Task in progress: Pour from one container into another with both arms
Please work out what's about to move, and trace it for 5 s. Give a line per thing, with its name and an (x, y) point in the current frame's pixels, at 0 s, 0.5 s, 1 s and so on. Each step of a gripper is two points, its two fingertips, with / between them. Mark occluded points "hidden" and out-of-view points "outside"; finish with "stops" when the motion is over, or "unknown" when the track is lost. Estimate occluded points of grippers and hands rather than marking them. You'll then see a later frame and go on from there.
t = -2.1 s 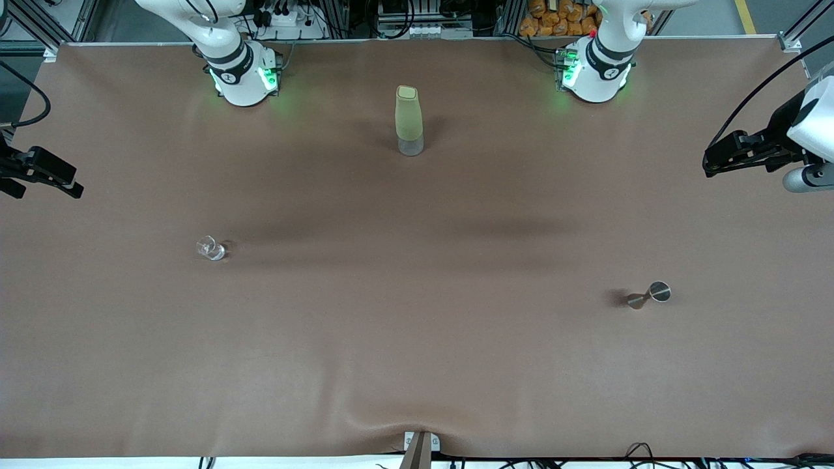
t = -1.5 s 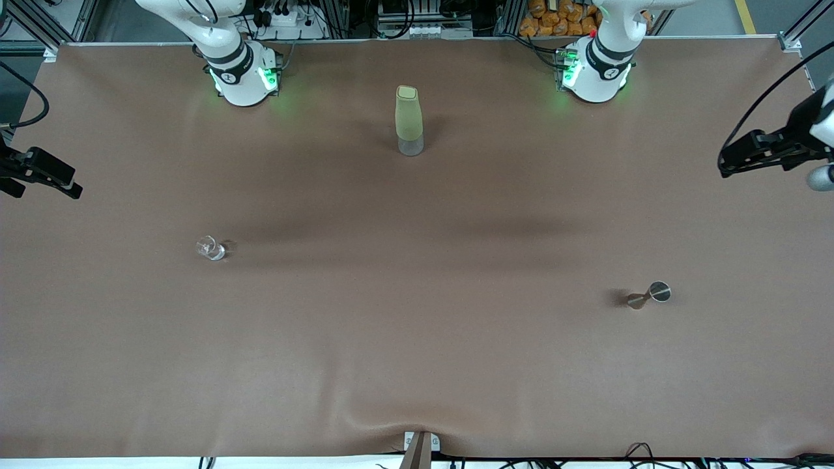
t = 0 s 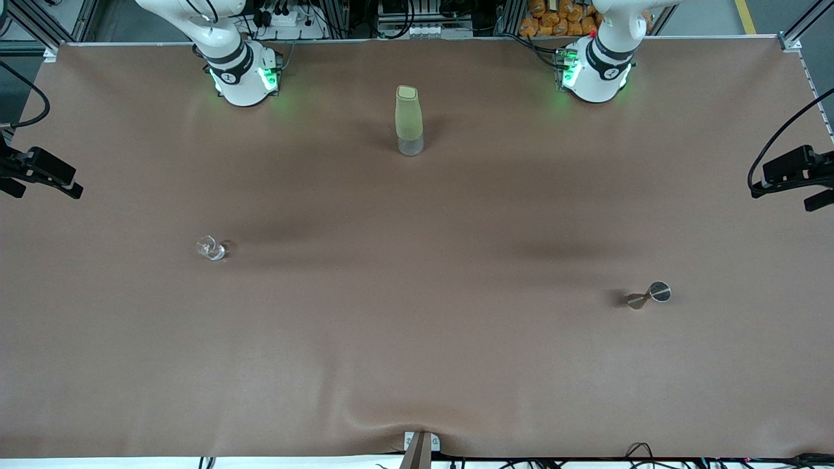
robot's left gripper: (753, 195)/(801, 208) (753, 208)/(782, 234) (744, 229)/(758, 258) (708, 248)/(716, 279) (687, 264)/(698, 298) (667, 273)/(681, 307) (653, 275)/(666, 308) (645, 277)/(657, 308) (642, 283)/(653, 308) stops
robot's right gripper: (25, 193)/(78, 194) (25, 193)/(78, 194) (24, 193)/(78, 195) (24, 194)/(77, 195) (15, 196)/(72, 191) outside/(9, 168) outside/(1, 175) (68, 245)/(81, 205) (139, 270)/(147, 236) (179, 278)/(189, 246) (193, 272)/(202, 241)

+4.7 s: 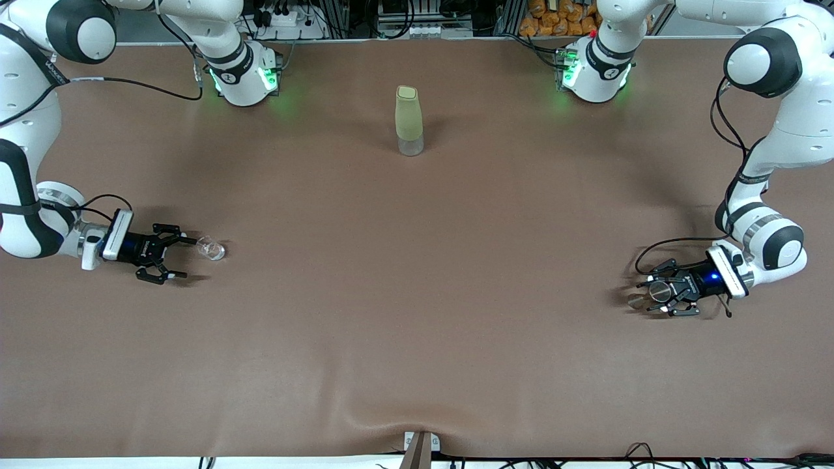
small clear glass beaker: (211, 248) (211, 248) (211, 248) (212, 248) (220, 248) (233, 246) (240, 243) (221, 214) (246, 193) (287, 187) (332, 185)
steel double-cone jigger: (649, 296) (649, 296) (649, 296) (649, 296) (648, 295) (648, 294) (648, 297) (634, 300) (601, 295) (556, 288) (508, 279)
robot's left gripper: (640, 288)/(649, 310) (639, 288)/(648, 309) (637, 289)/(646, 308) (638, 290)/(645, 307) (638, 293)/(643, 304) (639, 295)/(643, 303) (639, 296)/(643, 304) (627, 298)/(630, 307) (589, 292)/(590, 302) (552, 289)/(552, 298) (497, 281)/(497, 290)
robot's right gripper: (186, 275)/(195, 244) (199, 271)/(208, 241) (208, 271)/(216, 241) (225, 271)/(231, 243) (235, 260)/(236, 255) (257, 251)/(257, 246) (266, 249)/(266, 243) (253, 222)/(253, 216) (273, 194)/(273, 187) (315, 190)/(315, 184) (367, 193)/(367, 186)

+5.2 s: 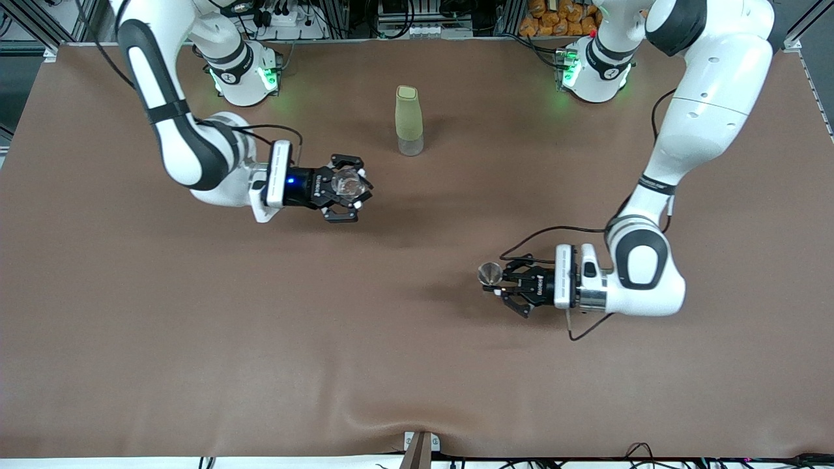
small clear glass beaker: (349, 185) (372, 190) (395, 194) (415, 200) (420, 212) (421, 220) (422, 225) (424, 228) stops
steel double-cone jigger: (490, 276) (465, 272) (440, 268) (419, 264) (419, 264) (418, 264) (420, 266) stops
robot's left gripper: (483, 278)/(483, 287) (445, 272)/(445, 280) (434, 274)/(435, 282) (413, 269)/(414, 277) (411, 269)/(412, 277) (412, 269)/(413, 277) (412, 269)/(414, 278) (416, 272)/(417, 280) stops
robot's right gripper: (382, 193)/(382, 187) (409, 191)/(410, 185) (426, 201)/(427, 195) (445, 213)/(446, 206) (449, 225)/(451, 219) (450, 234)/(452, 228) (450, 242)/(452, 236) (454, 238)/(456, 232) (460, 231)/(462, 225) stops

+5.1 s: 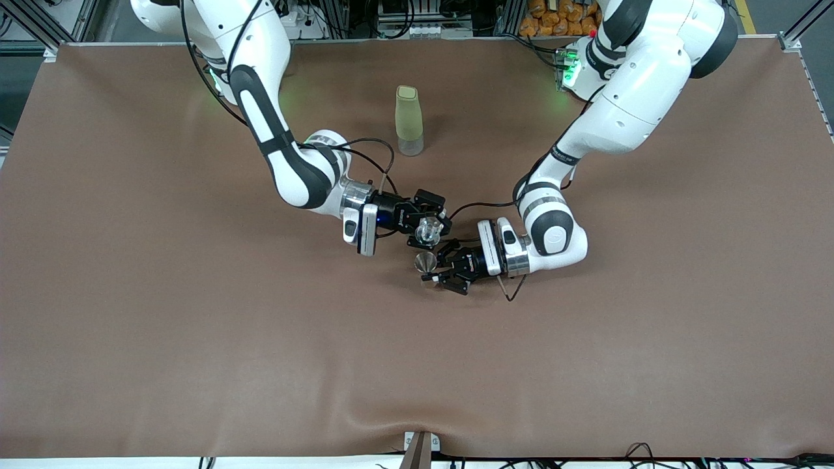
small clear glass beaker: (427, 231) (427, 232) (427, 233) (427, 234) (427, 233) (427, 227) (414, 218) (328, 230) (215, 218) (165, 207) (192, 218)
steel double-cone jigger: (426, 266) (426, 264) (426, 264) (426, 264) (426, 264) (429, 266) (443, 273) (484, 284) (553, 284) (609, 270) (636, 261)
robot's left gripper: (420, 270)/(421, 278) (420, 269)/(421, 277) (420, 269)/(421, 277) (420, 268)/(421, 276) (420, 268)/(421, 276) (420, 269)/(421, 277) (432, 276)/(434, 284) (473, 291)/(475, 299) (545, 285)/(547, 293) (601, 268)/(603, 277) (633, 259)/(635, 267)
robot's right gripper: (460, 233)/(461, 228) (460, 233)/(461, 228) (460, 232)/(461, 228) (461, 231)/(462, 227) (462, 230)/(462, 227) (461, 231)/(462, 226) (453, 230)/(455, 223) (361, 247)/(362, 240) (245, 226)/(245, 219) (187, 212)/(188, 206) (218, 223)/(219, 218)

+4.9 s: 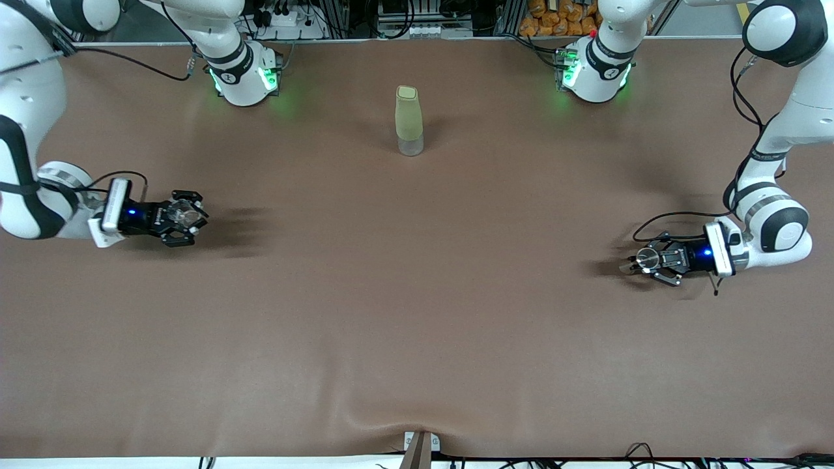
small clear glass beaker: (186, 215) (207, 226) (222, 239) (231, 247) (238, 251) stops
robot's left gripper: (629, 260)/(631, 268) (627, 257)/(629, 265) (624, 256)/(625, 264) (623, 249)/(627, 271) (640, 236)/(643, 270) (705, 228)/(707, 264) (745, 236)/(749, 272) (724, 219)/(754, 248) (633, 211)/(683, 222) (695, 222)/(747, 226) (724, 188)/(782, 189)
robot's right gripper: (212, 221)/(212, 215) (231, 230)/(232, 225) (243, 246)/(244, 241) (258, 254)/(258, 249) (259, 259)/(260, 249) (248, 275)/(254, 243) (218, 273)/(222, 241) (163, 255)/(168, 220) (121, 227)/(138, 201) (100, 205)/(132, 187) (77, 193)/(119, 180)

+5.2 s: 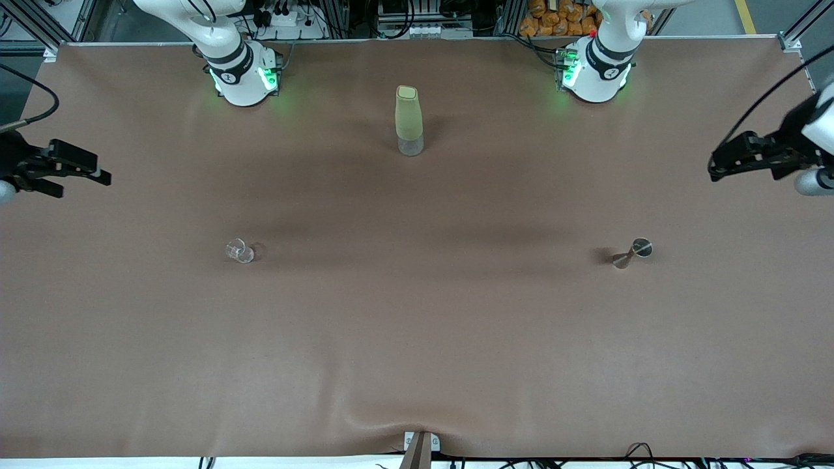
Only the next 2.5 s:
robot's left gripper: (714, 178)/(771, 177) (707, 165)/(761, 160) (719, 165)/(772, 158) stops
robot's right gripper: (66, 192)/(110, 181) (50, 191)/(99, 184) (56, 191)/(104, 189) (56, 189)/(107, 191) (34, 185)/(86, 187) (32, 176)/(84, 178)

